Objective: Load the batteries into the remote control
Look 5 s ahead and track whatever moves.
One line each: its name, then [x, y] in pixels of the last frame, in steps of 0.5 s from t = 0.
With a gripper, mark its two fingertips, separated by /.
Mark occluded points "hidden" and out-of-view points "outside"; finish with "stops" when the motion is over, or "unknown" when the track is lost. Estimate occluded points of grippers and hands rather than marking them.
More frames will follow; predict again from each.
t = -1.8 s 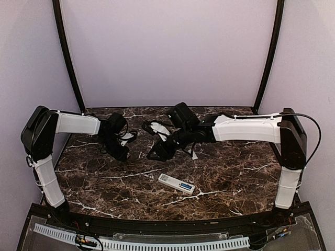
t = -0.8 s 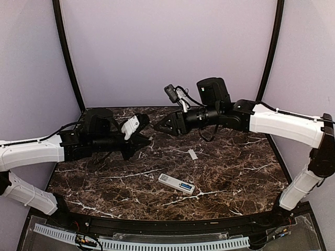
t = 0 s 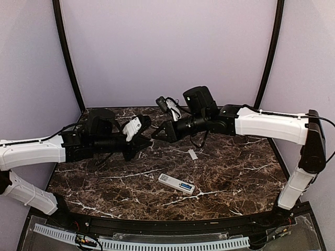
white remote control: [176, 184] [176, 184] [176, 184] [177, 184] [177, 184] [177, 183] [179, 180] [175, 184] [171, 189] [168, 192] [168, 194]
small battery: [152, 140] [169, 131] [184, 136] [193, 143] [195, 143] [195, 141] [196, 137] [196, 135] [195, 135] [191, 139] [186, 135]
robot's left gripper: [151, 142]/[152, 143] [141, 134]/[150, 156] [157, 158]/[161, 179] [168, 174]/[167, 189] [167, 180]/[166, 190] [168, 181]/[168, 187] [165, 175]/[165, 184] [166, 175]/[163, 184] [163, 182]/[161, 191] [159, 188]/[159, 196] [163, 175]/[165, 190]
robot's right gripper: [152, 136]/[153, 136] [170, 124]/[170, 124] [187, 130]/[187, 129] [196, 139]/[196, 138] [195, 140]/[195, 139] [195, 140]/[195, 140] [196, 135]/[197, 134] [197, 129]/[198, 128] [196, 130]/[196, 129] [191, 134]/[192, 134] [189, 133]/[190, 133]

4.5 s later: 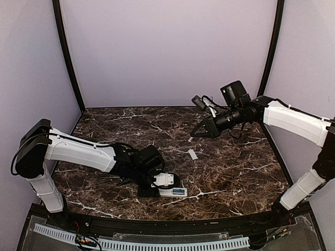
small battery: [191, 139] [186, 135] [181, 131] [179, 130] [178, 129] [176, 120] [174, 116] [173, 116] [168, 170] [175, 192] hidden
robot's left gripper: [159, 188]/[159, 197] [164, 171]/[167, 186] [175, 129]/[181, 138] [179, 134]/[180, 136] [180, 133]/[181, 135] [177, 122]/[178, 124] [177, 119]/[178, 121] [174, 117]/[179, 125] [130, 147]/[141, 150] [124, 170]/[135, 171] [125, 170]/[136, 171]
robot's right gripper: [191, 135]/[192, 134] [189, 133]/[189, 133] [181, 125]/[181, 124] [179, 126]/[179, 125] [178, 127]/[179, 122] [178, 110]/[179, 105] [174, 112]/[174, 109] [172, 114]/[172, 113] [167, 168]/[167, 167] [170, 192]/[170, 191] [171, 194]/[171, 192]

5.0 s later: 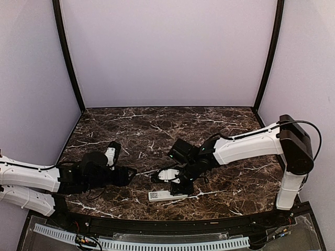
white remote control: [168, 195] [168, 195] [168, 195] [168, 195] [168, 195] [168, 195] [168, 195] [168, 195] [174, 196] [178, 198] [179, 198]
small battery: hidden hidden hidden [177, 194] [177, 194] [177, 194] [177, 194] [178, 194] [183, 194] [186, 195] [187, 195]
robot's left gripper: [125, 170]/[136, 171] [124, 169]/[136, 171] [124, 169]/[136, 172] [124, 168]/[136, 172] [145, 182]/[152, 198] [157, 189]/[159, 207] [153, 189]/[155, 205] [152, 194]/[153, 202] [157, 197]/[159, 205] [164, 199]/[168, 211] [163, 199]/[169, 211]
robot's right gripper: [172, 194]/[171, 192] [173, 195]/[173, 193] [174, 195]/[174, 192] [175, 196]/[175, 190] [173, 175]/[177, 168] [184, 176]/[195, 173] [187, 179]/[198, 177] [188, 178]/[198, 176] [189, 179]/[200, 177] [187, 182]/[198, 180] [185, 190]/[197, 188]

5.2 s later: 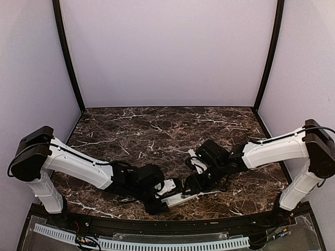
robot's left gripper: [163, 199]/[169, 211] [163, 200]/[168, 211] [163, 200]/[168, 211] [163, 201]/[167, 209] [163, 201]/[166, 208] [162, 200]/[166, 207] [162, 200]/[166, 207] [162, 200]/[166, 207] [161, 197]/[166, 207] [156, 195]/[161, 206] [154, 195]/[159, 205]
robot's right gripper: [183, 193]/[195, 190] [181, 195]/[193, 192] [179, 194]/[192, 191] [180, 194]/[192, 189] [181, 194]/[193, 189] [187, 194]/[199, 189] [188, 184]/[193, 181] [186, 190]/[187, 190] [188, 192]/[188, 192] [183, 191]/[183, 191] [184, 196]/[184, 196]

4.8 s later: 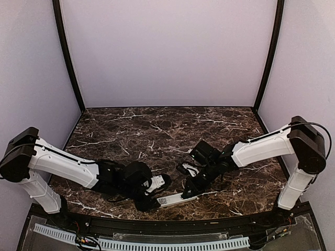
white battery cover: [193, 154] [193, 154] [193, 154] [193, 154] [193, 154] [193, 155] [178, 164] [175, 166] stops
robot's left gripper: [154, 195]/[160, 206] [152, 193]/[157, 204] [150, 193]/[156, 203] [150, 186]/[156, 198] [139, 152]/[152, 164] [142, 149]/[155, 162] [141, 149]/[153, 161] [144, 155]/[156, 163] [167, 159]/[167, 159] [170, 166]/[170, 166] [170, 167]/[170, 168]
robot's right gripper: [184, 197]/[184, 197] [184, 189]/[185, 189] [188, 195]/[189, 195] [184, 173]/[189, 171] [185, 151]/[196, 146] [190, 156]/[196, 153] [177, 171]/[179, 169] [173, 164]/[175, 162] [185, 147]/[187, 147] [183, 154]/[185, 154] [182, 156]/[185, 156]

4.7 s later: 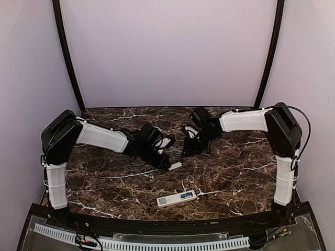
white battery cover: [175, 166] [174, 166] [172, 166] [172, 166] [173, 166] [173, 166] [173, 166] [172, 166] [169, 166] [165, 166] [165, 167]
robot's left gripper: [170, 167]/[170, 167] [170, 168]/[170, 168] [168, 167]/[168, 167] [169, 168]/[169, 168] [169, 169]/[169, 170] [168, 171]/[169, 171] [170, 167]/[170, 167] [170, 170]/[170, 170] [167, 170]/[167, 170] [163, 171]/[163, 171] [154, 161]/[155, 161]
robot's right gripper: [182, 155]/[185, 155] [181, 156]/[185, 157] [180, 157]/[185, 157] [180, 158]/[185, 158] [180, 158]/[185, 158] [180, 158]/[185, 159] [180, 158]/[185, 159] [180, 159]/[185, 159] [179, 160]/[184, 160] [176, 161]/[180, 162] [162, 167]/[164, 167]

